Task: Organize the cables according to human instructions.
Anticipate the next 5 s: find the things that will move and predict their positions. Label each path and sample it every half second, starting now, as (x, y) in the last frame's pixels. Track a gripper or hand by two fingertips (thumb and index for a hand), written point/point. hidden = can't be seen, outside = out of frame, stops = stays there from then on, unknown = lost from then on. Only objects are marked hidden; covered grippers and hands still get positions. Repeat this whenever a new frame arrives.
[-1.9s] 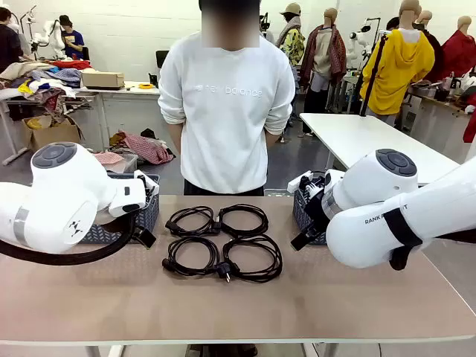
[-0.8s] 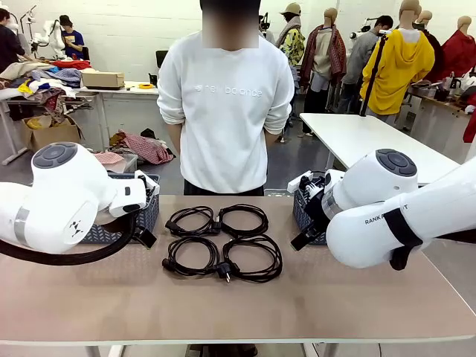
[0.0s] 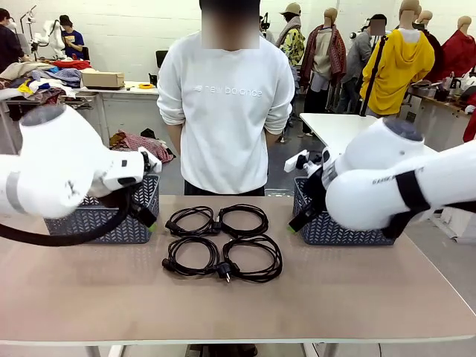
hand on the left: outside outside outside outside outside outside outside outside (119, 181)/(110, 197) (123, 181)/(114, 197) (129, 175)/(120, 191)
robot's left gripper: (152, 228)/(131, 212) (145, 201)/(128, 187) (127, 186)/(112, 174) (111, 183)/(96, 169) (105, 181)/(90, 169) stops
robot's right gripper: (310, 215)/(290, 231) (316, 193)/(301, 208) (334, 184)/(322, 198) (342, 182)/(330, 195) stops

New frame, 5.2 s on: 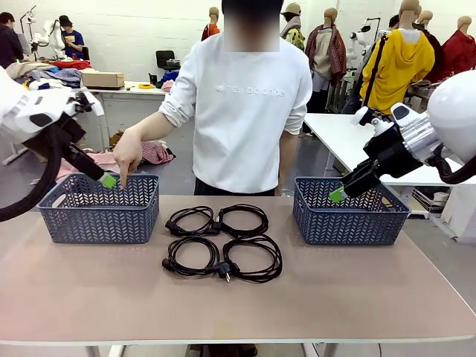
hand on the left: (131, 173)/(123, 188) (132, 172)/(123, 187) (132, 172)/(124, 187) (132, 172)/(124, 187) (132, 172)/(124, 187) (131, 171)/(123, 186) (133, 168)/(123, 185) (135, 165)/(124, 184) (138, 164)/(126, 183) stops
hand on the right: (277, 196)/(277, 204) (271, 196)/(272, 204) (270, 196)/(271, 204) stops
robot's left gripper: (109, 183)/(95, 169) (152, 209)/(145, 190) (176, 240)/(175, 218) (177, 245)/(177, 223) (178, 245)/(178, 224) (185, 267)/(188, 245) (187, 277)/(191, 255) (192, 280)/(196, 258) (192, 279)/(195, 256) (193, 280)/(196, 260) (194, 276)/(195, 267)

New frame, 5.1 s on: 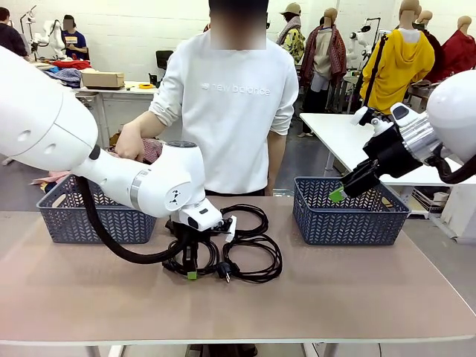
coiled black power cable: (195, 257) (195, 255) (194, 236) (178, 194) (144, 160) (131, 161) (121, 163) (117, 166) (105, 171) (100, 174) (96, 186)
hand on the left: (140, 164)/(129, 183) (141, 165)/(131, 184) (142, 166)/(132, 184) outside (185, 193)/(183, 201) stops
robot's left gripper: (194, 276)/(195, 267) (194, 273)/(194, 271) (198, 256)/(198, 252) (182, 203)/(182, 199) (143, 171)/(143, 168) (121, 171)/(120, 167) (123, 172)/(122, 169) (120, 177)/(120, 174) (104, 180)/(105, 177) (100, 184)/(100, 181) (101, 189)/(102, 186)

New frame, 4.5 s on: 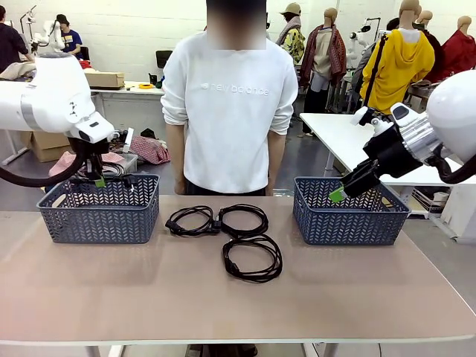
coiled black power cable: (100, 174) (96, 186) (96, 206) (98, 216) stops
robot's left gripper: (100, 184)/(100, 181) (101, 189)/(102, 186) (100, 191)/(102, 181) (98, 192)/(102, 173) (98, 192)/(102, 174) (99, 190)/(102, 172) (104, 190)/(106, 172) (133, 190)/(130, 172) (148, 215)/(143, 196) (146, 224)/(141, 203) (147, 223)/(142, 203)

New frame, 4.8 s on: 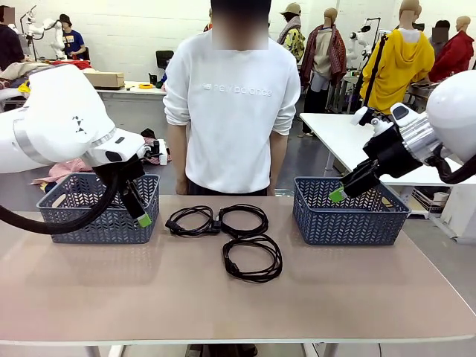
hand on the left: (186, 193)/(184, 201) (164, 179)/(159, 188) (142, 164)/(134, 176) (128, 160)/(118, 174) (123, 173)/(114, 188) (122, 175)/(114, 191) (123, 173)/(115, 190) (123, 172)/(115, 189) stops
robot's left gripper: (147, 223)/(142, 203) (147, 223)/(142, 203) (147, 223)/(142, 203) (147, 223)/(142, 203) (147, 223)/(142, 203) (146, 223)/(142, 203) (161, 219)/(161, 197) (184, 221)/(185, 202) (188, 221)/(189, 202) (189, 223)/(190, 205) (191, 227)/(193, 209)

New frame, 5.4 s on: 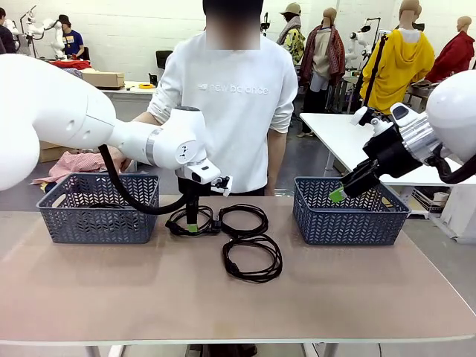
coiled black power cable: (193, 222) (193, 222) (193, 222) (193, 222) (193, 221) (194, 215) (196, 195) (174, 175) (144, 160) (122, 167) (117, 176)
hand on the left: (123, 171)/(115, 186) (123, 172)/(116, 187) (124, 172)/(116, 187) (124, 173)/(117, 187) (124, 173)/(118, 187) (127, 171)/(121, 184) (132, 163)/(124, 175) outside outside (187, 187)/(186, 195) (186, 188)/(185, 196)
robot's left gripper: (193, 230)/(196, 213) (192, 235)/(194, 218) (192, 237)/(195, 220) (192, 236)/(195, 224) (193, 233)/(194, 228) (193, 232)/(193, 229) (194, 211)/(194, 208) (185, 186)/(185, 183) (143, 174)/(143, 170) (117, 181)/(117, 178) (112, 191)/(112, 188)

